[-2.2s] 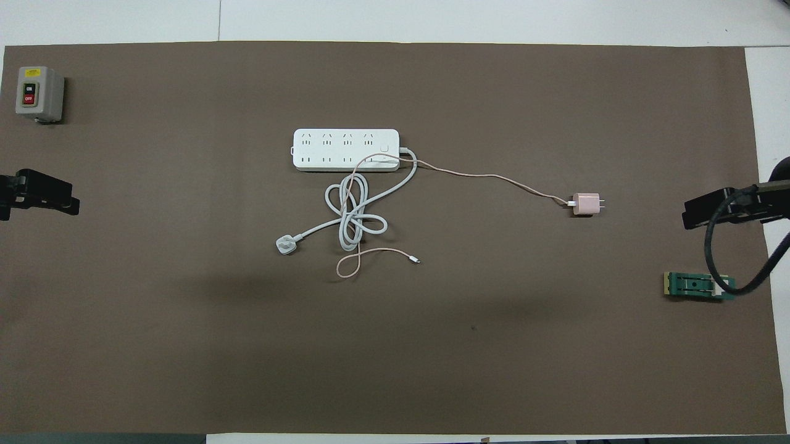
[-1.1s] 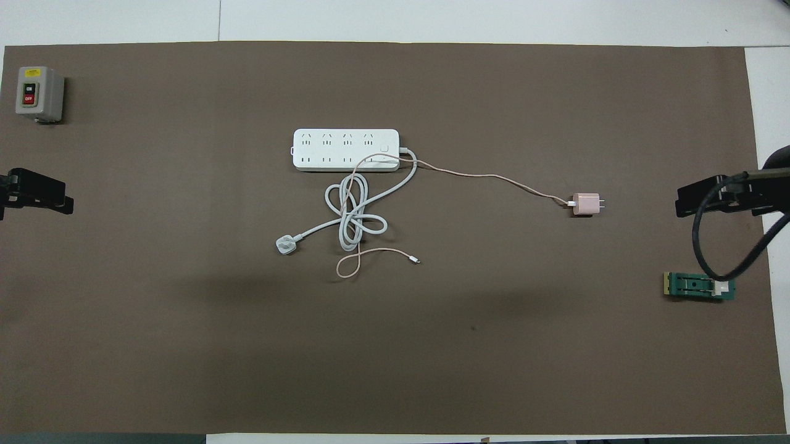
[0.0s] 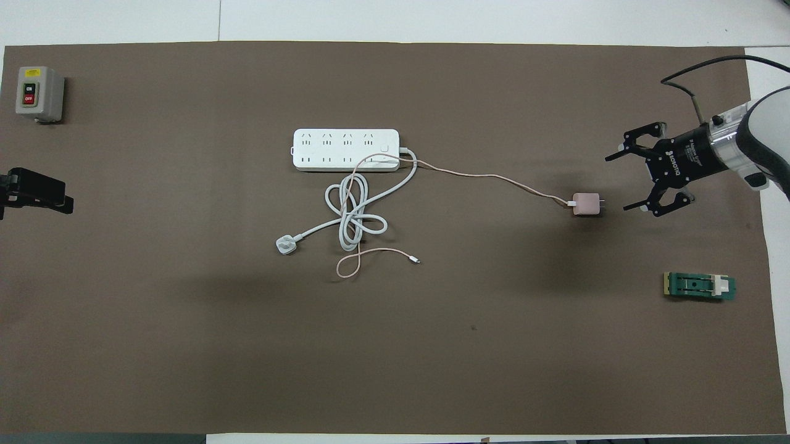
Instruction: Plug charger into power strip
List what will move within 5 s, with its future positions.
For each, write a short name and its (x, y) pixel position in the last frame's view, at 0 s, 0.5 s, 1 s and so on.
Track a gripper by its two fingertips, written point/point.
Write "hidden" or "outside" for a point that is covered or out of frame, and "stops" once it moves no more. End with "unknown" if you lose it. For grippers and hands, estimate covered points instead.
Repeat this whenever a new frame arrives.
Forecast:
pink charger: (586, 203) (586, 203) (586, 202) (579, 191) (535, 166) (394, 152) (308, 166) (293, 175) (307, 179) (321, 183) (324, 186)
robot's left gripper: (65, 206)/outside (65, 206)/outside (60, 203)/outside (63, 203)/outside (61, 202)/outside (60, 178)/outside (73, 176)/(14, 187) (74, 172)/(17, 184) (79, 171)/(23, 180) (88, 180)/(32, 188) (141, 178)/(100, 191)
robot's right gripper: (610, 206)/(594, 163) (592, 216)/(577, 177) (592, 212)/(581, 184) (588, 204)/(580, 184) (548, 169)/(539, 145) (409, 162)/(404, 133) (299, 188)/(296, 156) (308, 192)/(305, 162) (323, 193)/(320, 166) (334, 198)/(331, 171) (333, 200)/(330, 173)

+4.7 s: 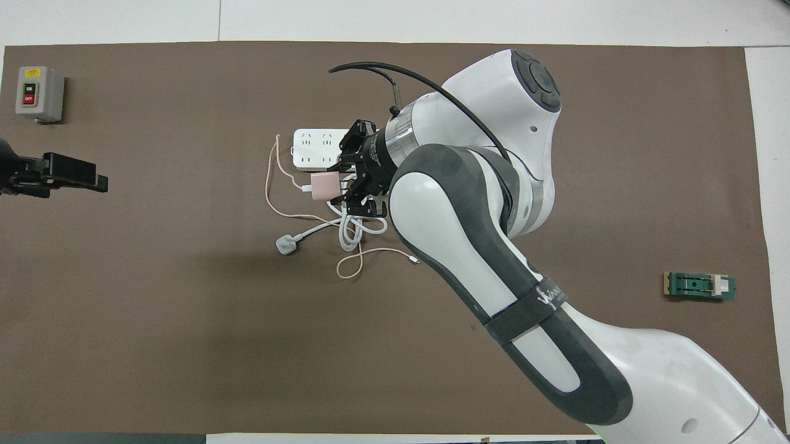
robot's left gripper: (99, 184)/(43, 190) (157, 169)/(127, 188) (192, 172)/(184, 183) (225, 161)/(231, 180) (266, 174)/(273, 194) (288, 175)/(297, 198) (317, 175)/(321, 194) (324, 178)/(327, 193) (329, 180)/(331, 189) (329, 182)/(330, 187) (323, 179)/(324, 184)
robot's right gripper: (336, 199)/(333, 172) (333, 200)/(330, 173) (333, 200)/(330, 173) (333, 199)/(329, 172) (333, 199)/(329, 172) (333, 199)/(329, 172) (333, 199)/(329, 172) (333, 199)/(329, 172) (333, 199)/(329, 172) (330, 199)/(327, 171) (341, 200)/(336, 144)

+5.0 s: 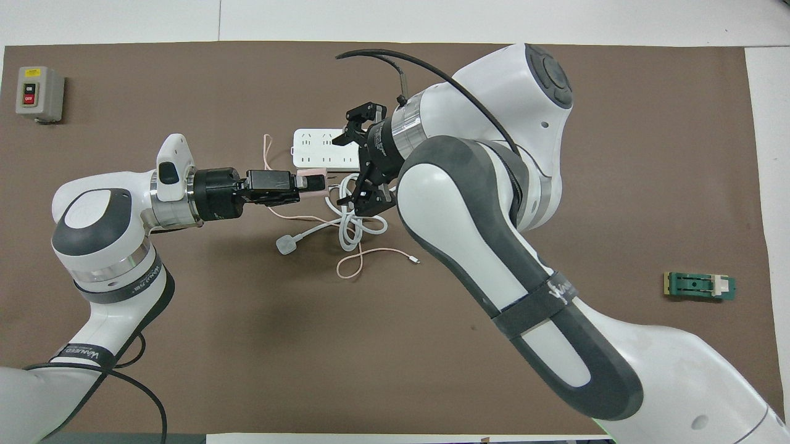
pink charger: (312, 183) (286, 178) (249, 157) (251, 132) hidden hidden hidden hidden hidden hidden hidden
robot's left gripper: (322, 179)/(323, 183) (286, 176)/(283, 176) (240, 162)/(232, 153) (264, 130)/(258, 115) (284, 140)/(281, 125) (305, 150)/(303, 136) (302, 160)/(300, 147) stops
robot's right gripper: (342, 198)/(338, 143) (442, 149)/(434, 89) (582, 159)/(534, 122) (716, 130)/(651, 137) (759, 195)/(687, 207) (765, 203)/(693, 211) (765, 201)/(693, 209) (761, 201)/(688, 209) stops

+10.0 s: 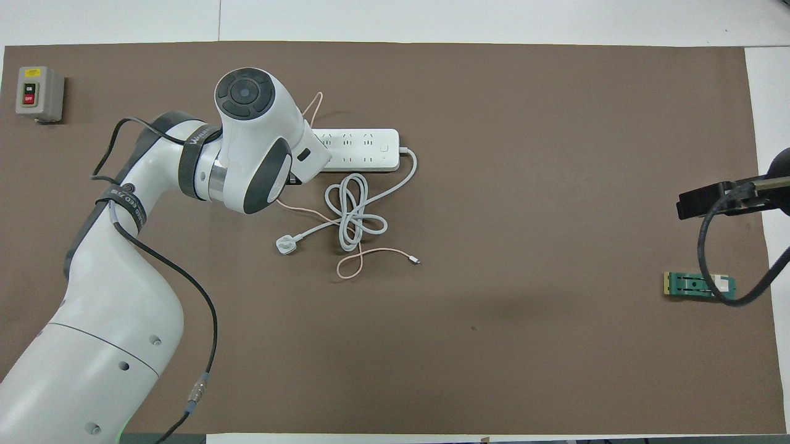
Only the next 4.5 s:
robot's left gripper: (303, 165)/(303, 152) (307, 169)/(306, 147) (278, 154)/(272, 106) (220, 157)/(197, 106) (161, 146)/(105, 122) (144, 147)/(83, 152) (109, 172)/(45, 182) (103, 191)/(37, 201) (102, 202)/(37, 212) (102, 199)/(37, 210)

